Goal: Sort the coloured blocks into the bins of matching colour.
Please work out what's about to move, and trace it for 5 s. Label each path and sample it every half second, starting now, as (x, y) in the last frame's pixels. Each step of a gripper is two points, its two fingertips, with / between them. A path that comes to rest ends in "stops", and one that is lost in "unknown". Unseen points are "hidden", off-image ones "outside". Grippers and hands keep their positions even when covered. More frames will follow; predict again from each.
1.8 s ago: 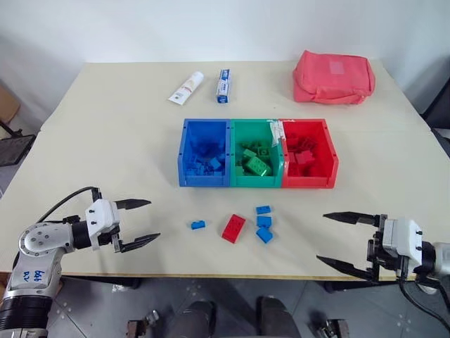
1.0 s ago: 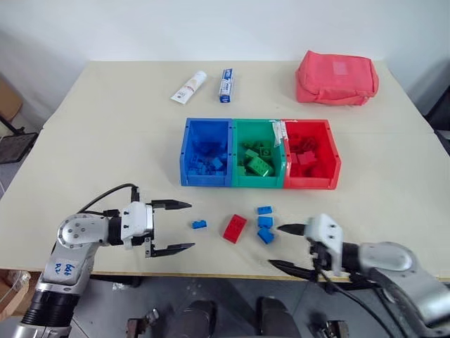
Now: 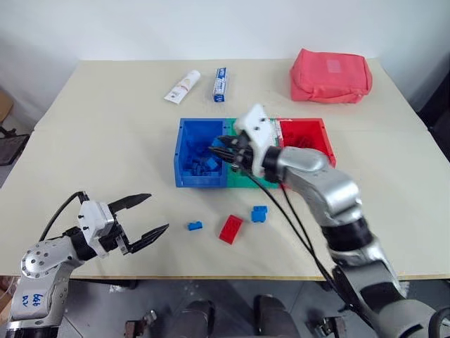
square blue block: (218, 144) (192, 163) (191, 163) (191, 163) (191, 163) (189, 163) (188, 164) stops
square blue block: (259, 217) (259, 217) (257, 216) (257, 216) (256, 214) (251, 203) (228, 182) (205, 160) (197, 151) stops
left gripper: (152, 194)/(169, 224) (157, 192)/(175, 222) (175, 194)/(187, 227) (186, 195)/(193, 230) (186, 193)/(194, 228) (184, 190)/(194, 224) (181, 187)/(193, 220) (178, 185)/(192, 216) (186, 193)/(194, 227) (187, 202)/(194, 237) (182, 199)/(192, 232)
right gripper: (217, 137)/(208, 148) (231, 136)/(215, 163) (266, 181)/(258, 213) (273, 207)/(271, 238) (250, 206)/(249, 225) (250, 198)/(248, 212) (262, 184)/(256, 206) (273, 171)/(264, 201) (294, 191)/(287, 224) (262, 197)/(257, 225) (249, 200)/(246, 215)

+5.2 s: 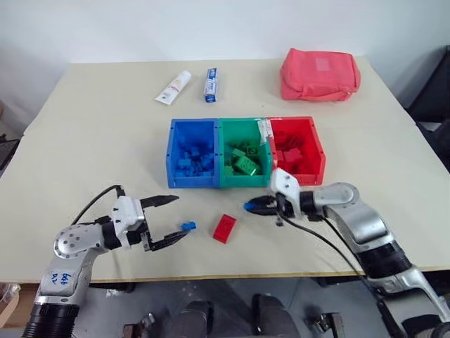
square blue block: (184, 164) (181, 164) (181, 164) (180, 164) (185, 164) (189, 162) (193, 162) (196, 162) (190, 163) stops
square blue block: (195, 151) (191, 151) (193, 151) (192, 151) (197, 150) (201, 150) (205, 149) (208, 149) (201, 150) hidden hidden
small narrow blue block: (250, 206) (201, 143) (205, 162) (204, 162) (209, 162) (212, 161) (215, 161) hidden hidden hidden hidden
large red block: (224, 229) (222, 229) (223, 229) (222, 229) (225, 228) (231, 224) (242, 212) (322, 127) (294, 144) (288, 145) (289, 146)
left gripper: (179, 197)/(191, 230) (162, 190)/(180, 217) (160, 189)/(178, 215) (170, 198)/(180, 230) (202, 204)/(214, 233) (227, 206)/(242, 227) (240, 204)/(248, 215) (317, 121)/(327, 134) (306, 115)/(323, 148) (261, 153)/(272, 184) (222, 189)/(229, 215)
right gripper: (247, 201)/(245, 210) (202, 139)/(197, 148) (230, 144)/(221, 172) (282, 188)/(279, 223) (299, 211)/(298, 250) (298, 215)/(294, 255) (304, 215)/(295, 253) (352, 197)/(321, 223) (345, 198)/(311, 224) (321, 202)/(298, 234) (296, 215)/(286, 253)

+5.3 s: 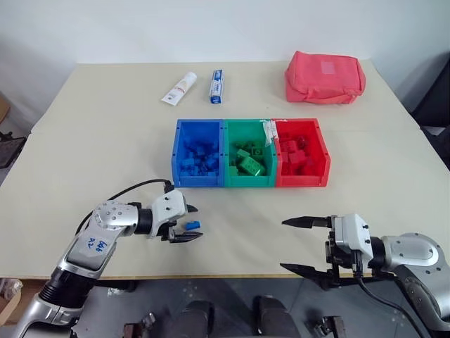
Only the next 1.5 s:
small narrow blue block: (192, 225) (192, 200) (191, 168) (188, 149)
left gripper: (198, 210)/(203, 234) (194, 187)/(203, 206) (187, 155)/(202, 176) (170, 158)/(183, 184)
right gripper: (281, 223)/(279, 264) (288, 208)/(279, 247) (296, 191)/(281, 227) (300, 190)/(284, 225)

